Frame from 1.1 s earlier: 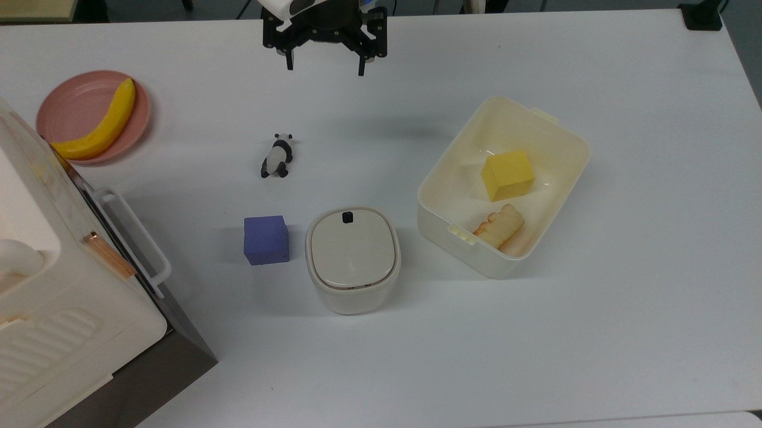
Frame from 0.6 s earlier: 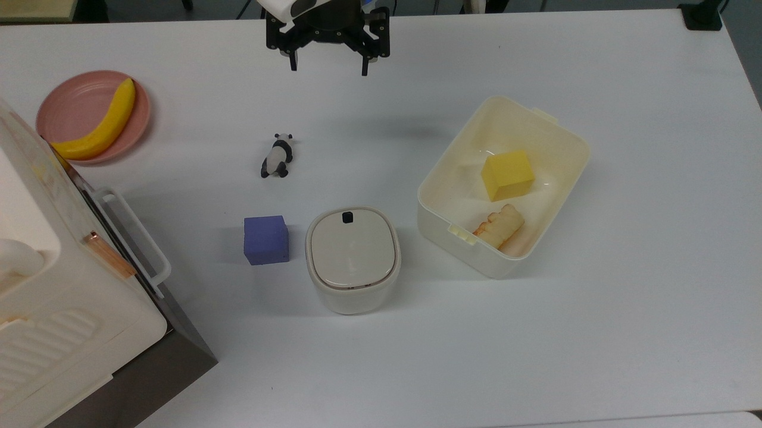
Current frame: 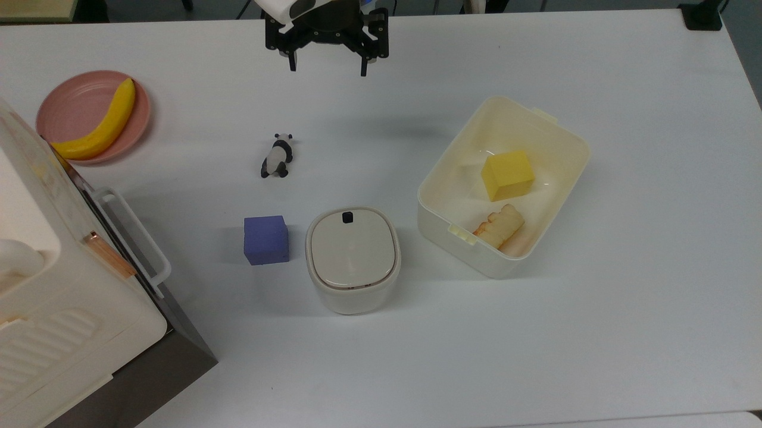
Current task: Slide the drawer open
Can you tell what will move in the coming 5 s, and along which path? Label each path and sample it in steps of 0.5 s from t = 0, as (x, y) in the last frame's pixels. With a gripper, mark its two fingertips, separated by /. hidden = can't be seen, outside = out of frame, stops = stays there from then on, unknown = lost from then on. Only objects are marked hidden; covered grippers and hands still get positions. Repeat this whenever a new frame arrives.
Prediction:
gripper: (297, 67)/(361, 72) (296, 68)/(360, 73) (298, 69)/(357, 74) (307, 73)/(354, 74) (307, 74)/(352, 75) (285, 84)/(329, 78) (194, 143)/(241, 136) (157, 201)/(204, 197) (122, 214)/(170, 212) (113, 219)/(159, 217) (127, 221)/(171, 217)

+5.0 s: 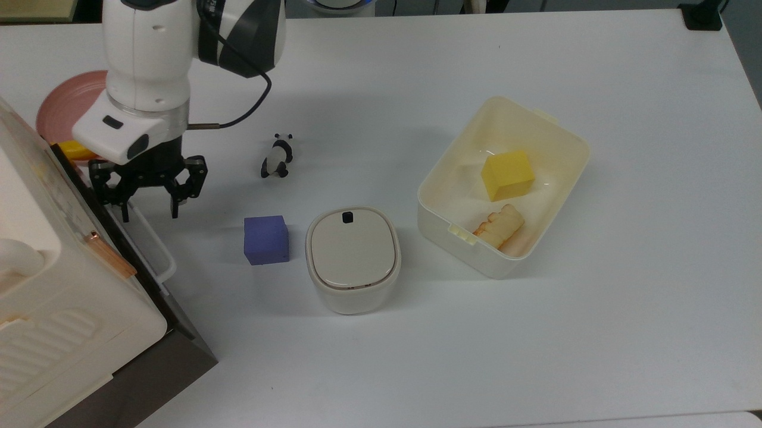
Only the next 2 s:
wooden drawer with white handle: (71, 273) (114, 247) (146, 228) (160, 220) (160, 220)
gripper: (125, 221)/(170, 218) (178, 199)/(218, 191) (219, 187)/(257, 176) (241, 181)/(279, 170) (253, 131)/(301, 123)

